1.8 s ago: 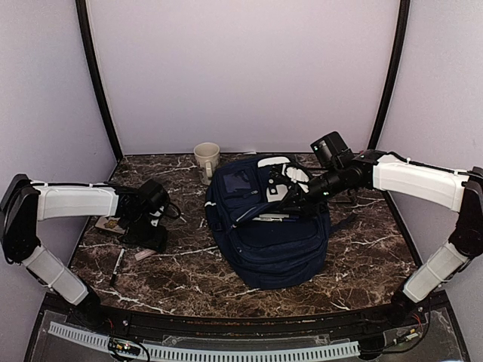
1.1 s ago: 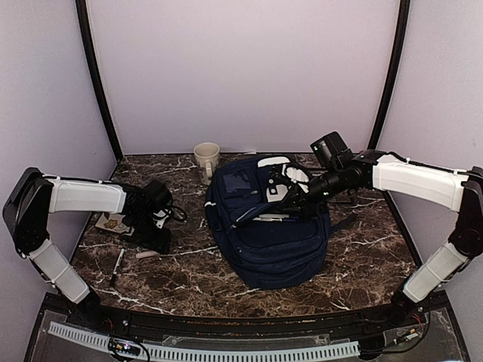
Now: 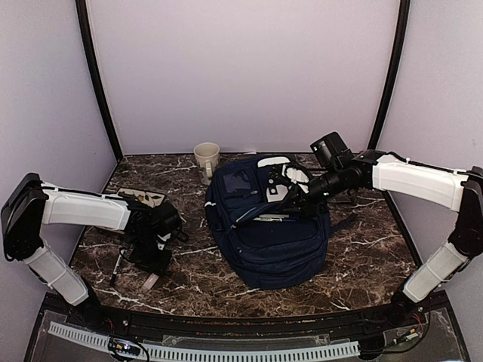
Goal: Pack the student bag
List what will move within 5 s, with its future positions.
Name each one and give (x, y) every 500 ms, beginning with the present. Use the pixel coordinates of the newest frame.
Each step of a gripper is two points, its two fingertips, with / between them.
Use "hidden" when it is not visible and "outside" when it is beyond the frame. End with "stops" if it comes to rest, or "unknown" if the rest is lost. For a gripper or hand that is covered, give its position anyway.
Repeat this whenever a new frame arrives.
pink highlighter with yellow tip: (153, 278) (206, 264) (252, 249) hidden hidden hidden (272, 223) stops
white marker with black cap: (117, 267) (117, 267) (117, 267) (117, 267) (117, 267) (117, 267) (117, 267) (117, 267) (117, 267) (120, 268) (128, 272)
left gripper: (161, 275)/(152, 271) (210, 266)/(204, 261) (258, 250)/(254, 244) (281, 230)/(276, 225) (293, 220)/(286, 216) (297, 227)/(288, 221) (287, 261)/(283, 250) (172, 256)/(166, 251) (126, 253)/(115, 255) (127, 255)/(117, 257) (135, 260)/(126, 261)

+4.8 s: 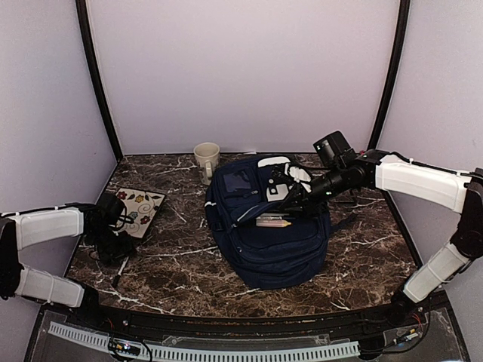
white marker with black cap: (122, 269) (143, 278) (171, 269) (224, 244) (263, 241) hidden hidden (278, 229) (277, 229) hidden hidden
left gripper: (130, 257)/(121, 259) (147, 266)/(139, 266) (173, 256)/(168, 253) (230, 234)/(227, 229) (286, 236)/(281, 231) (302, 229)/(297, 225) (306, 226)/(299, 221) (322, 244)/(315, 236) (254, 243)/(248, 235) (221, 241)/(218, 234) (229, 243)/(227, 237)
right gripper: (281, 205)/(284, 210) (281, 205)/(284, 210) (281, 205)/(284, 210) (281, 205)/(284, 210) (281, 205)/(284, 210) (281, 205)/(284, 210) (281, 205)/(284, 210) (281, 205)/(284, 211) (281, 209)/(284, 214) (281, 221)/(287, 231) (275, 225)/(281, 233)

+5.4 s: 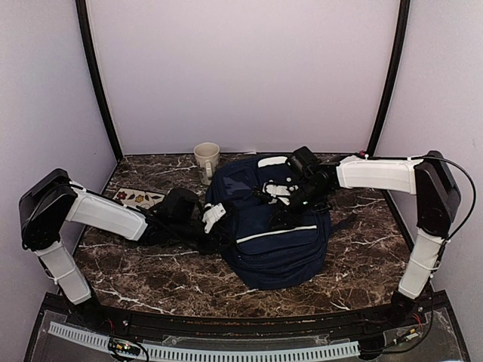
left gripper: (235, 244)/(233, 239) (238, 251)/(237, 245) (236, 253)/(235, 248) (233, 247)/(231, 242) (241, 252)/(240, 248) (251, 258)/(250, 255) (269, 266)/(268, 262) (295, 261)/(295, 256) (303, 261)/(301, 256) (308, 262)/(306, 256) (310, 256)/(309, 251)
right gripper: (270, 226)/(275, 229) (270, 226)/(275, 229) (270, 226)/(275, 229) (270, 226)/(275, 229) (270, 226)/(275, 229) (270, 227)/(275, 230) (271, 230)/(275, 233) (279, 224)/(283, 227) (298, 222)/(307, 228) (317, 234)/(324, 240) (324, 240)/(330, 245)

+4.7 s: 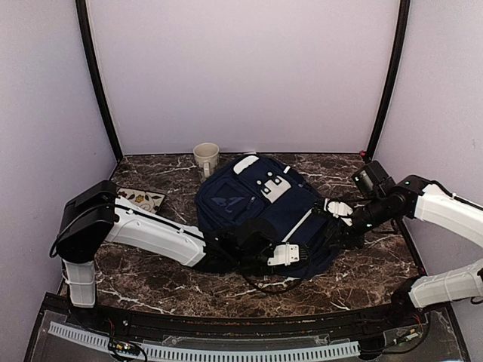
navy blue backpack: (267, 217) (270, 214) (272, 212) (272, 213) (271, 223) (262, 233) (261, 235) stops
left gripper: (310, 262)/(309, 256) (311, 250)/(309, 246) (311, 244)/(309, 240) (308, 250)/(306, 246) (289, 267)/(287, 263) (279, 283)/(278, 277) (310, 272)/(308, 266) (309, 276)/(307, 271) (302, 277)/(300, 272) (297, 278)/(295, 273) (262, 260)/(257, 247)
right gripper: (326, 241)/(333, 246) (321, 239)/(328, 244) (321, 236)/(327, 242) (329, 228)/(334, 233) (335, 227)/(340, 232) (318, 246)/(322, 250) (315, 249)/(320, 253) (315, 249)/(320, 253) (314, 230)/(319, 234) (311, 223)/(316, 227) (321, 185)/(337, 196)

